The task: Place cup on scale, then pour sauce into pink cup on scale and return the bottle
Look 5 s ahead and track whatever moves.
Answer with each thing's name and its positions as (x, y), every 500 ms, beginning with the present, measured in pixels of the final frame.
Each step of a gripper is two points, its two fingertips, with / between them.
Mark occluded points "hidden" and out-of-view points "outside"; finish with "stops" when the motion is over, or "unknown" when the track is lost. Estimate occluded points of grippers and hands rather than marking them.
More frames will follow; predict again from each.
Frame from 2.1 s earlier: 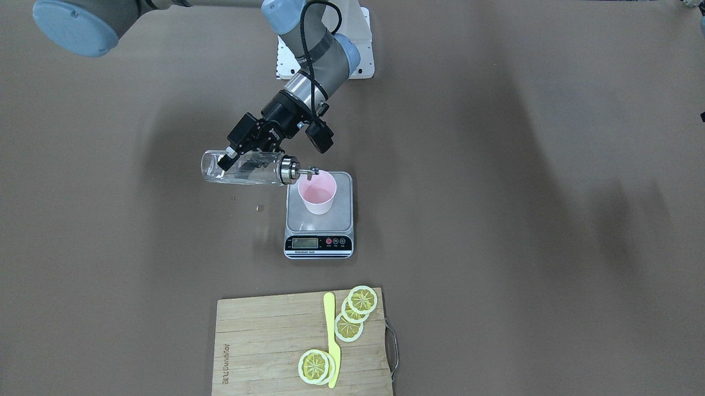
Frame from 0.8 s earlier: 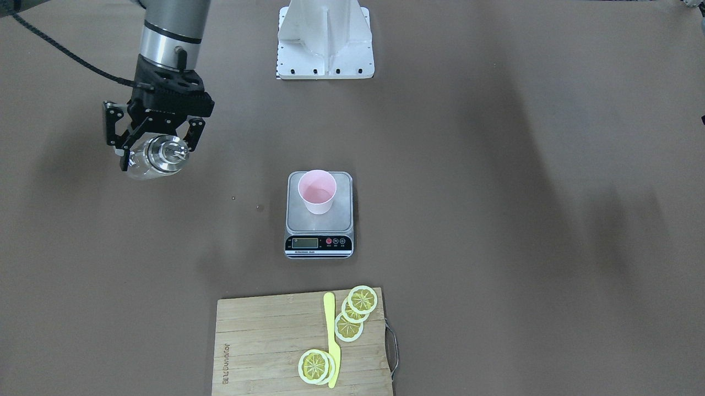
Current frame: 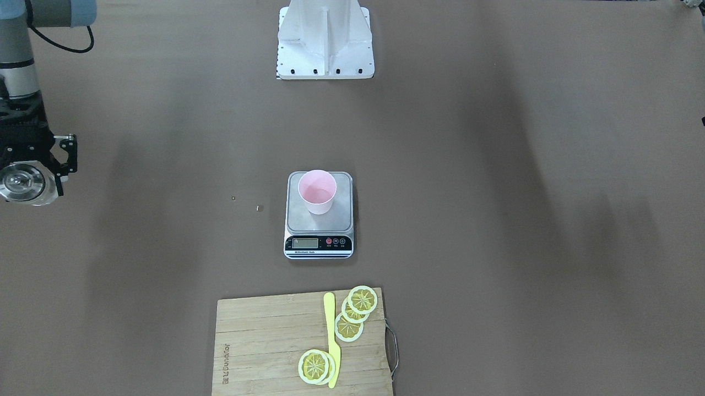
clear glass bottle with metal spout: (26, 184) hidden hidden hidden hidden hidden hidden hidden hidden hidden (1, 236)
robot's right gripper: (62, 192)/(17, 196) (4, 217)/outside outside outside outside outside outside outside outside outside outside

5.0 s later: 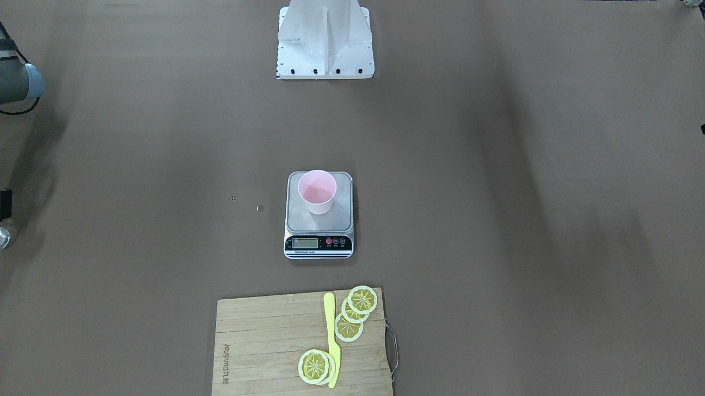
robot's right gripper: outside outside outside (0, 239)/outside (2, 239)/outside (11, 235)/outside (12, 233)/outside (5, 216)/outside outside outside outside

